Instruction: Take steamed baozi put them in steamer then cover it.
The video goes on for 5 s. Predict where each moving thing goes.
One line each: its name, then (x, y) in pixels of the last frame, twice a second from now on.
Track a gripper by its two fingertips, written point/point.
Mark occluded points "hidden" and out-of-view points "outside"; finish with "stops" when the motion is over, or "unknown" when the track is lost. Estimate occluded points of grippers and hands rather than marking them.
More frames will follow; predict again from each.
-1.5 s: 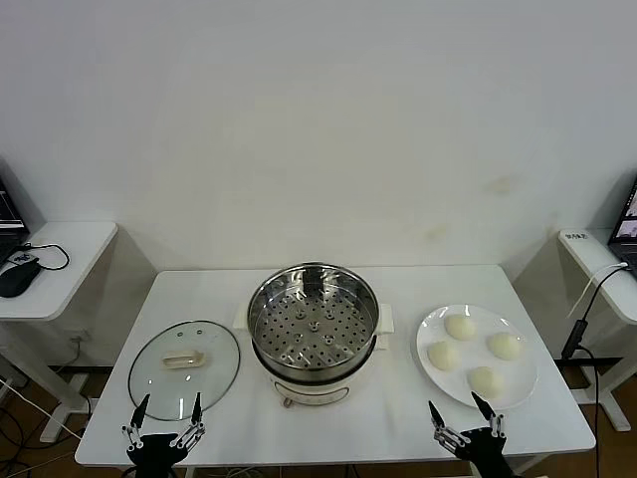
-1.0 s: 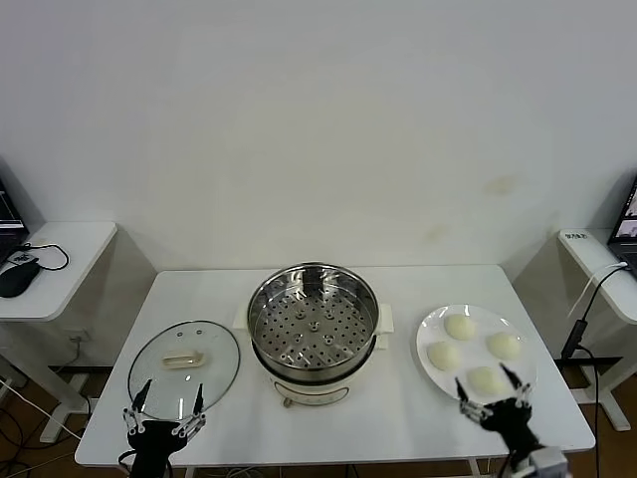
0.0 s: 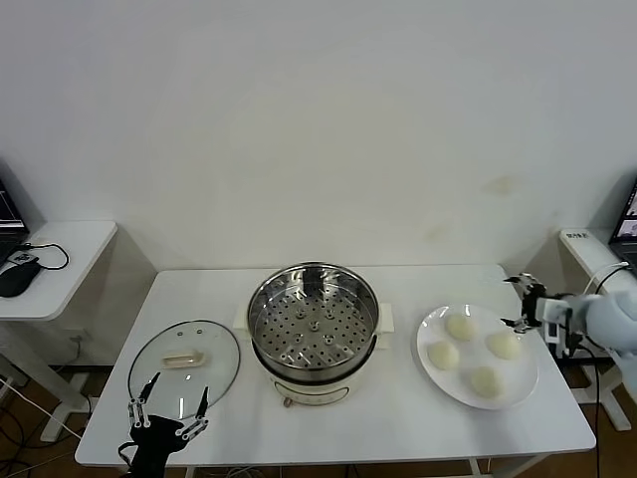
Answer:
white baozi: (459, 327) (459, 327) (459, 327) (459, 326) (460, 325) (466, 305) (429, 269) (363, 246) (316, 281) (310, 294) (310, 293)
robot's left gripper: (158, 375)/(204, 389) (145, 377)/(192, 390) (137, 379)/(185, 392) (133, 380)/(182, 392) (133, 379)/(182, 391) (136, 375)/(185, 388) (146, 377)/(193, 389) (142, 375)/(189, 385) (136, 374)/(183, 383) (132, 373)/(180, 381) (132, 371)/(180, 379)
robot's right gripper: (502, 286)/(499, 323) (476, 300)/(483, 334) (465, 309)/(473, 340) (463, 316)/(470, 340) (465, 318)/(471, 338) (472, 294)/(478, 315) (433, 239)/(439, 262) (348, 233)/(359, 256) (310, 276)/(327, 293) (304, 285)/(324, 296) (301, 270)/(330, 291)

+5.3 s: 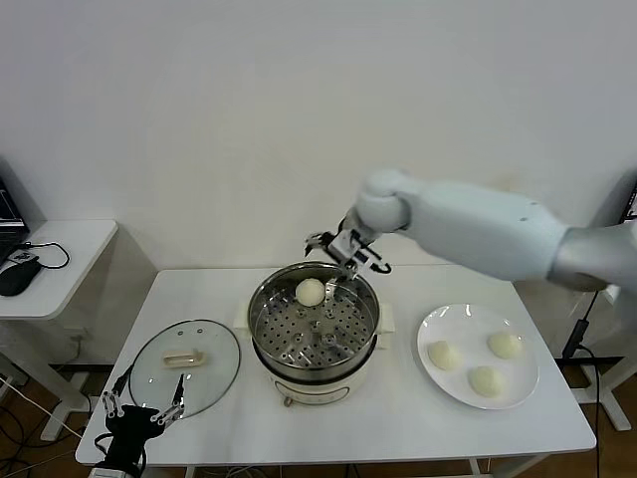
white baozi: (443, 356) (443, 356) (443, 356) (443, 356) (443, 356) (445, 351) (445, 329) (424, 285) (358, 295) (292, 306) (279, 319)
robot's left gripper: (131, 368)/(180, 376) (131, 360)/(179, 369) (127, 361)/(175, 370) (123, 368)/(171, 376) (118, 371)/(166, 379) (118, 372)/(166, 380) (118, 369)/(167, 377) (121, 361)/(169, 370) (113, 360)/(162, 368) (105, 360)/(155, 367) (102, 359)/(153, 366)
robot's right gripper: (317, 250)/(343, 279) (406, 256)/(422, 294) (461, 304)/(473, 342) (460, 331)/(470, 367) (444, 336)/(452, 371) (443, 342)/(448, 367) (453, 318)/(459, 344) (418, 252)/(423, 281) (337, 257)/(340, 287) (293, 294)/(295, 322) (281, 304)/(284, 333)

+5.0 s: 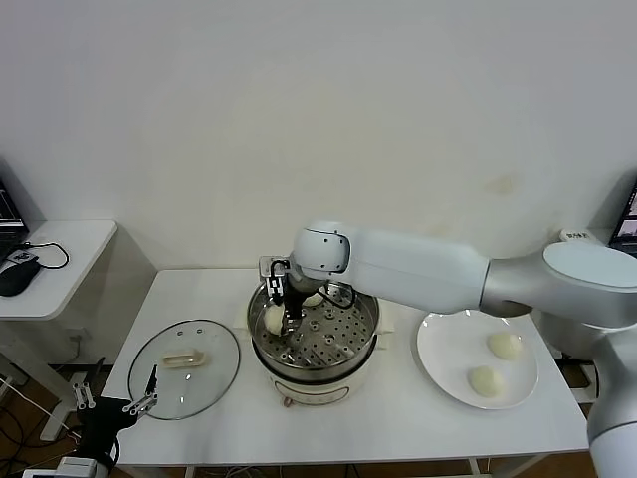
white baozi: (485, 381) (485, 381) (485, 381) (485, 381) (485, 381) (485, 381) (485, 380) (486, 375) (479, 341) (433, 278) (360, 274)
robot's left gripper: (102, 359)/(153, 366) (106, 356)/(157, 363) (110, 355)/(160, 362) (117, 360)/(166, 368) (124, 367)/(171, 375) (119, 371)/(167, 379) (117, 372)/(165, 379) (116, 372)/(164, 379) (115, 366)/(163, 374) (113, 361)/(162, 369) (108, 361)/(158, 369)
robot's right gripper: (281, 304)/(284, 333) (295, 280)/(302, 317) (372, 261)/(387, 299) (458, 303)/(474, 342) (493, 348)/(509, 388) (489, 360)/(503, 398) (485, 364)/(496, 400) (488, 367)/(495, 392) (481, 332)/(488, 357) (433, 257)/(439, 283) (346, 264)/(358, 289)

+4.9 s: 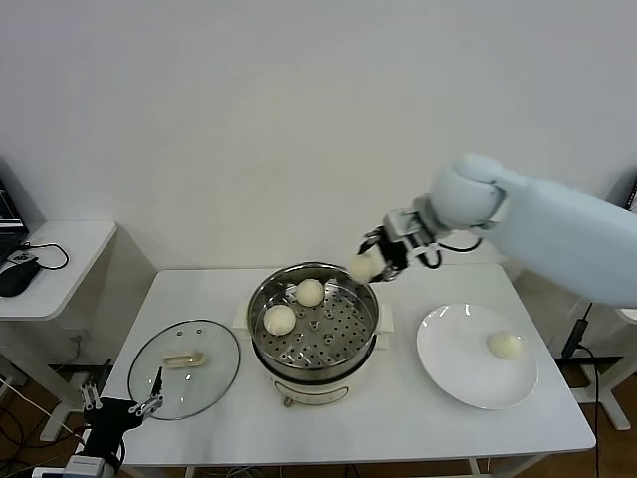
white baozi: (366, 267) (334, 303) (307, 333) (305, 337) (304, 342) stops
robot's left gripper: (108, 361)/(158, 369) (100, 361)/(151, 368) (100, 361)/(151, 367) (101, 361)/(152, 366) (98, 355)/(150, 361) (111, 348)/(161, 357) (124, 346)/(172, 355) (123, 349)/(171, 359) (119, 350)/(167, 359) stops
robot's right gripper: (361, 256)/(371, 282) (311, 301)/(329, 323) (299, 328)/(322, 343) (293, 335)/(323, 350) (297, 289)/(330, 315) (396, 262)/(415, 299) (488, 307)/(497, 345) (519, 320)/(523, 355) (514, 325)/(516, 359) (508, 331)/(509, 359) (511, 328)/(512, 352)

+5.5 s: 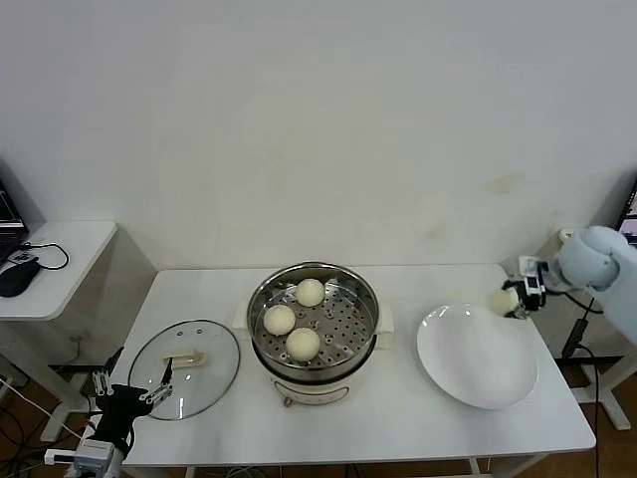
white baozi: (505, 302) (436, 262) (358, 274) (339, 299) (339, 308) (338, 316) stops
robot's left gripper: (120, 350)/(168, 359) (124, 347)/(171, 357) (122, 350)/(170, 360) (116, 350)/(164, 359) (115, 351)/(163, 359) (114, 350)/(162, 359) (119, 348)/(167, 357) (120, 348)/(167, 356) (115, 338)/(156, 355) (164, 348)/(175, 373) (179, 345)/(183, 369)
robot's right gripper: (507, 293)/(508, 319) (443, 250)/(444, 279) (366, 257)/(365, 287) (345, 284)/(343, 312) (344, 299)/(342, 327) (342, 284)/(338, 320) (351, 249)/(339, 287) (377, 219)/(345, 249) (520, 273)/(474, 278) (570, 316)/(518, 316) (570, 336)/(518, 335)

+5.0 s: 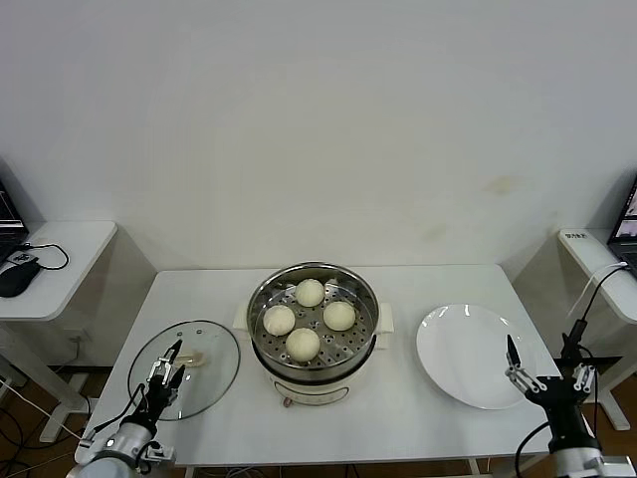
glass lid with cream handle: (184, 369) (184, 369) (184, 369) (184, 369) (178, 365) (164, 356) (151, 339) (196, 312) (262, 308) (289, 310) (306, 313)
robot's left gripper: (179, 345)/(183, 369) (180, 332)/(185, 357) (178, 328)/(184, 352) (178, 324)/(184, 349) (180, 327)/(185, 343) (177, 332)/(178, 335) (152, 310)/(153, 313) (174, 273)/(176, 275) (253, 271)/(254, 273) (305, 261)/(305, 264) (317, 268)/(317, 271)
robot's right gripper: (570, 336)/(518, 335) (566, 347)/(514, 346) (559, 353)/(507, 352) (553, 357)/(501, 357) (545, 360)/(495, 360) (545, 359)/(494, 360) (537, 356)/(487, 358) (533, 355)/(483, 358) (517, 357)/(469, 361) (505, 360)/(459, 366) (498, 362)/(453, 369)

